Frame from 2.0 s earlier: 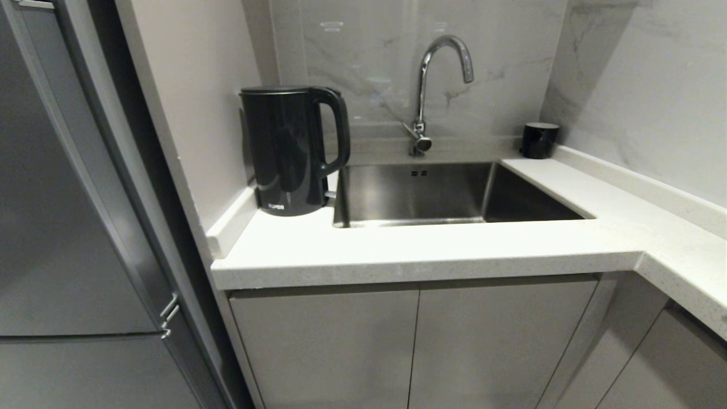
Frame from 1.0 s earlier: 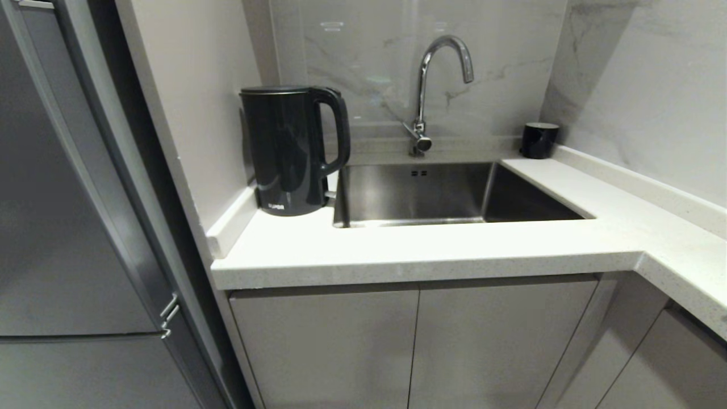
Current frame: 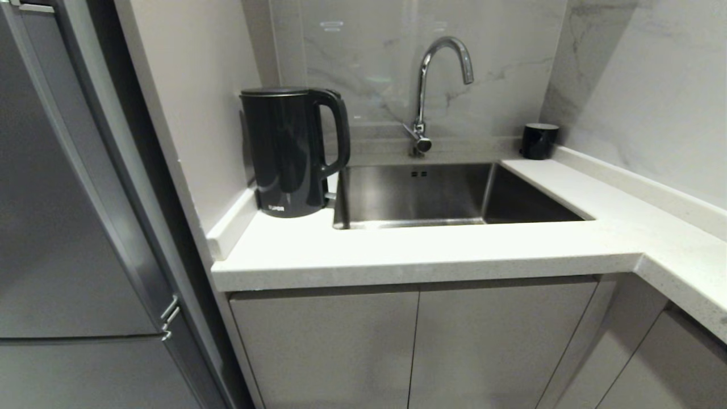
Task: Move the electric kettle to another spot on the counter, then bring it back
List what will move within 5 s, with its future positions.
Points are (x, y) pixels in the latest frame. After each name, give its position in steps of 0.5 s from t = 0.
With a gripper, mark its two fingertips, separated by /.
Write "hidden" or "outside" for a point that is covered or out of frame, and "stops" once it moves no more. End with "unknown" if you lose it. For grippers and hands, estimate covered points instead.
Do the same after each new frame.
black electric kettle: (292, 151) (297, 183) (301, 216) (304, 239) (306, 254) (307, 263) (309, 271) stops

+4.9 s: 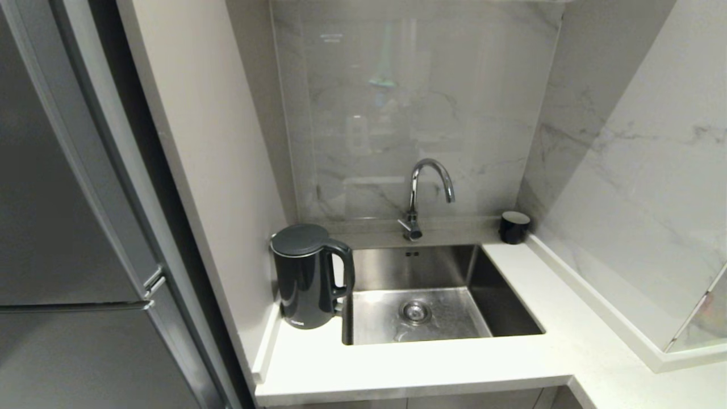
black electric kettle: (309, 276) (309, 276) (302, 277) (208, 300) (176, 311) stops
robot's left gripper: outside outside outside outside outside outside (100, 359)/(102, 359) (175, 328)/(200, 326) (198, 307)/(238, 302) (208, 296)/(251, 290) (214, 287)/(257, 281)

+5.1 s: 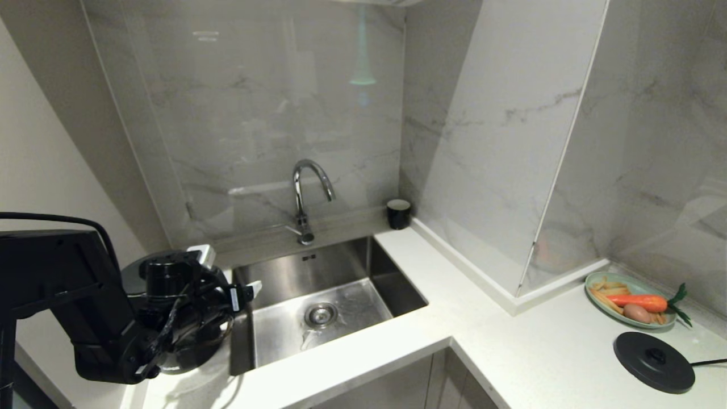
black electric kettle: (173, 312) (173, 312) (176, 310) (180, 309) (183, 308) (185, 304) (188, 299) (186, 290) (188, 279) (194, 272) (190, 271)
robot's left gripper: (215, 287)/(259, 281) (213, 276)/(257, 269) (215, 272)/(259, 265) (216, 275)/(259, 268) (216, 272)/(251, 266) (228, 271)/(237, 269) (227, 265)/(236, 264) (234, 245)/(243, 244) (238, 233)/(248, 232) (242, 223)/(252, 223) (242, 223)/(253, 222)

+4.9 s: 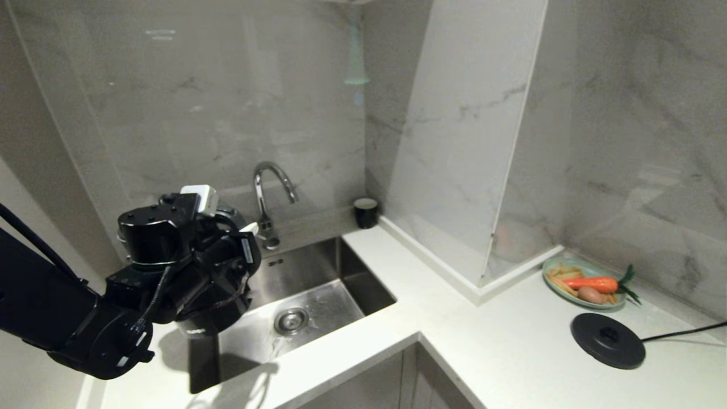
black electric kettle: (190, 272) (194, 270) (203, 271) (214, 282) (252, 281) (320, 259) (359, 248) (373, 248) (369, 245) (356, 242) (336, 239)
robot's left gripper: (242, 223)/(253, 222) (242, 223)/(252, 222) (241, 222)/(252, 222) (250, 238)/(261, 238) (307, 237)/(318, 239) (369, 212)/(380, 214) (404, 216)/(415, 218) (416, 215)/(426, 217) (414, 215)/(424, 217) (397, 208)/(407, 210) (374, 202)/(383, 203)

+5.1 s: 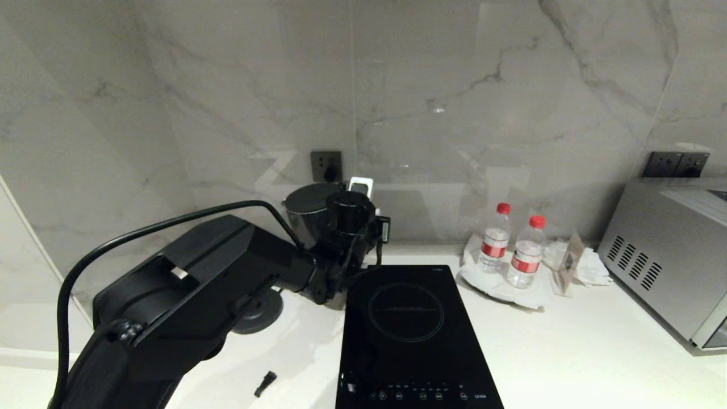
black electric kettle: (331, 239) (302, 233) (275, 237) (259, 245) (250, 255) (241, 263) (237, 266) (235, 270) (241, 270) (246, 269) (249, 270)
robot's left gripper: (365, 202)/(374, 203) (336, 200)/(345, 201) (310, 200)/(319, 201) (291, 208)/(300, 209) (284, 220)/(293, 220) (278, 228)/(286, 228) (272, 231)/(281, 231) (270, 236)/(279, 236) (278, 237)/(287, 238) (283, 236)/(292, 237) (284, 242)/(294, 243)

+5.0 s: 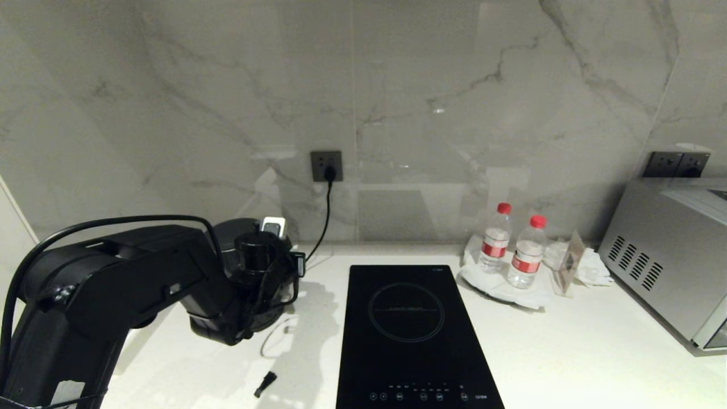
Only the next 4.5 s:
robot's left gripper: (284, 242)/(294, 243) (275, 241)/(305, 242) (266, 253)/(304, 255) (258, 264)/(301, 267) (251, 282)/(296, 287) (247, 283)/(294, 287) (275, 305)/(319, 317) (298, 294)/(340, 307) (303, 302)/(344, 318) (300, 315)/(344, 334)

